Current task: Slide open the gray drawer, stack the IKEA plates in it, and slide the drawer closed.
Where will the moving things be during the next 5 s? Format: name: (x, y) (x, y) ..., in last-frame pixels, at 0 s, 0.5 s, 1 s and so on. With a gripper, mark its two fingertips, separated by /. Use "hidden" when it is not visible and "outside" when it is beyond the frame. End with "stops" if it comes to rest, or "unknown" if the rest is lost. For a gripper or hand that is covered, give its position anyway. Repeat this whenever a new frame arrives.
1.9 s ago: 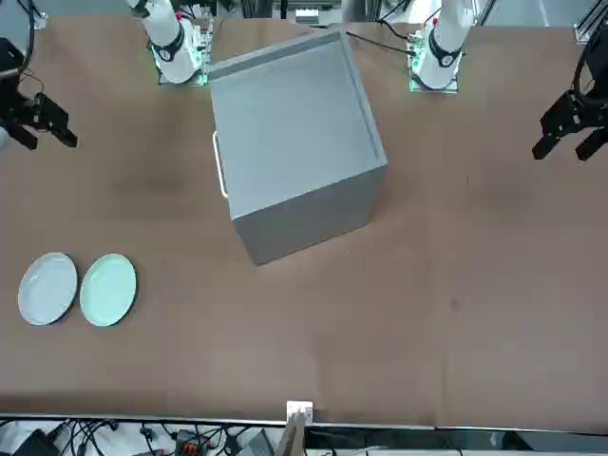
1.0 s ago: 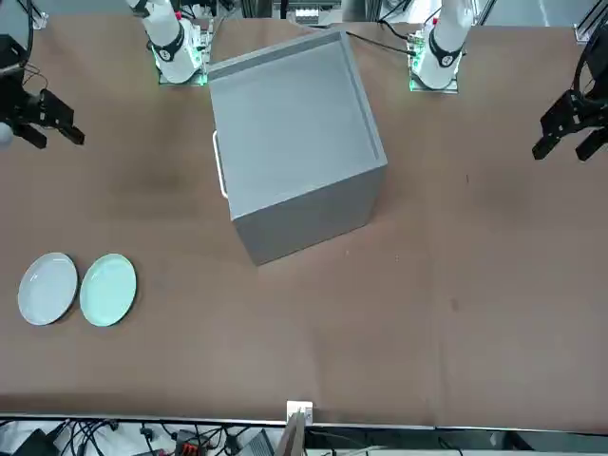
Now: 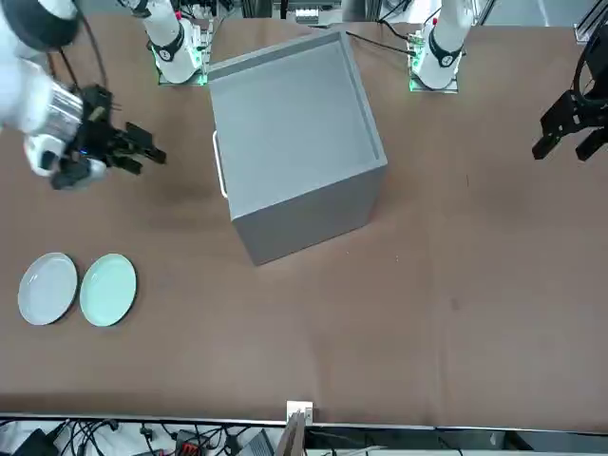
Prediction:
gray drawer with wooden interior: (279, 153) (279, 153) (279, 153) (279, 153) (279, 153) (279, 153) (279, 153) (278, 153) (274, 155) (269, 156) (242, 167)
left gripper: (165, 159)/(141, 170) (199, 166)/(177, 178) (209, 167)/(189, 180) (215, 166)/(198, 182) (219, 166)/(203, 185) (223, 164)/(210, 185) (225, 163)/(214, 185) (224, 164)/(214, 186) (218, 168)/(209, 190) (213, 171)/(203, 194) (186, 173)/(178, 200)

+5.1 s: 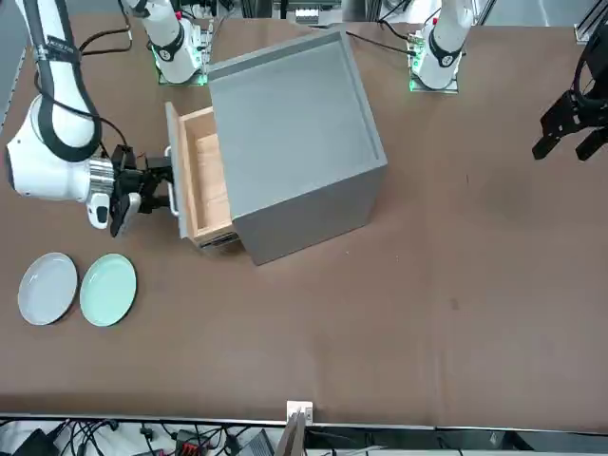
gray drawer with wooden interior: (233, 170) (216, 176) (206, 180) (201, 181) stops
left gripper: (178, 174)/(170, 201) (160, 177)/(153, 205) (147, 183)/(139, 210) (126, 194)/(110, 215) (87, 216)/(67, 223) (90, 249)/(78, 249) (98, 264)/(87, 267) (103, 269)/(92, 273) (104, 271)/(95, 275) (104, 270)/(98, 274) (94, 266)/(91, 270)

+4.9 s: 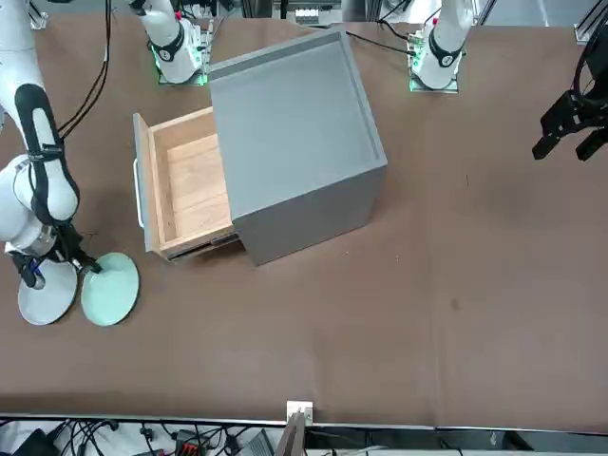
mint green plate: (110, 289) (93, 282) (58, 237) (113, 188) (173, 153) (193, 159) (197, 179) (200, 184) stops
left gripper: (101, 268)/(97, 272) (75, 261)/(72, 265) (38, 215)/(35, 219) (89, 173)/(86, 177) (146, 143)/(143, 148) (173, 142)/(170, 148) (185, 146)/(181, 162) (133, 155)/(132, 172) (72, 182)/(73, 194) (45, 231)/(43, 237) (48, 261)/(42, 266)

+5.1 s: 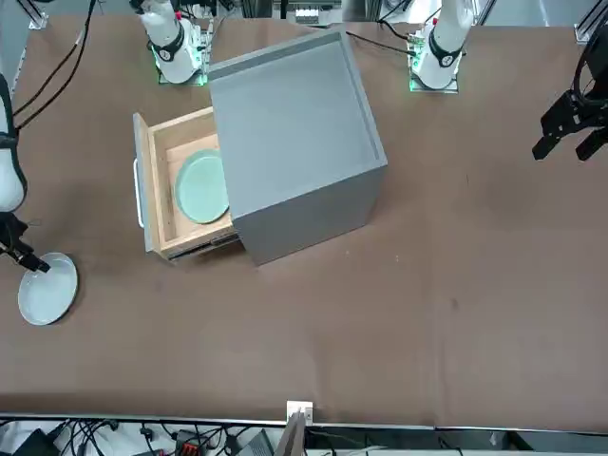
pale blue plate: (47, 289) (47, 289) (47, 289) (47, 289) (47, 285) (42, 273) (37, 260) (88, 208) (139, 156) (172, 164) (182, 172)
left gripper: (49, 267)/(43, 272) (46, 265)/(39, 270) (48, 271)/(41, 276) (48, 268)/(43, 272) (42, 264)/(38, 268) (30, 255)/(26, 259) (16, 243)/(13, 248) (64, 199)/(61, 204) (111, 156)/(108, 161) (145, 162)/(143, 168) (134, 157)/(135, 167)

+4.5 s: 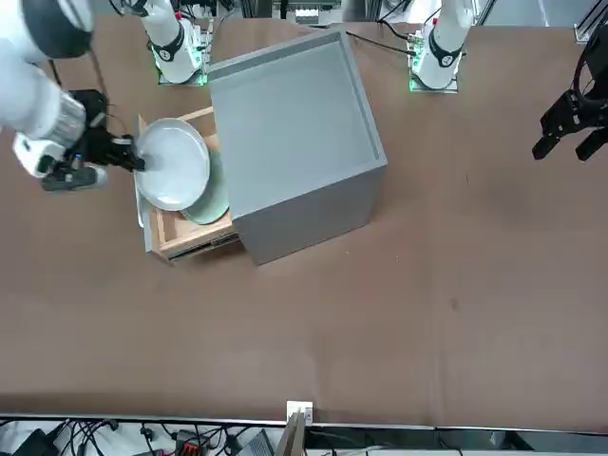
gray drawer with wooden interior: (201, 181) (201, 181) (201, 181) (201, 181) (201, 181) (201, 181) (210, 178) (226, 172) (250, 163) (264, 159) (275, 154)
pale blue plate: (172, 164) (182, 172) (193, 179) (203, 186) (203, 186) (203, 186) (210, 184) (224, 180) (247, 171) hidden hidden
left gripper: (145, 162)/(143, 168) (134, 157)/(135, 167) (122, 152)/(126, 166) (110, 146)/(117, 165) (122, 167)/(126, 180) (135, 188)/(134, 196) (149, 198)/(148, 203) (167, 197)/(165, 203) (192, 190)/(191, 197) (209, 185)/(208, 191) (223, 178)/(223, 183)

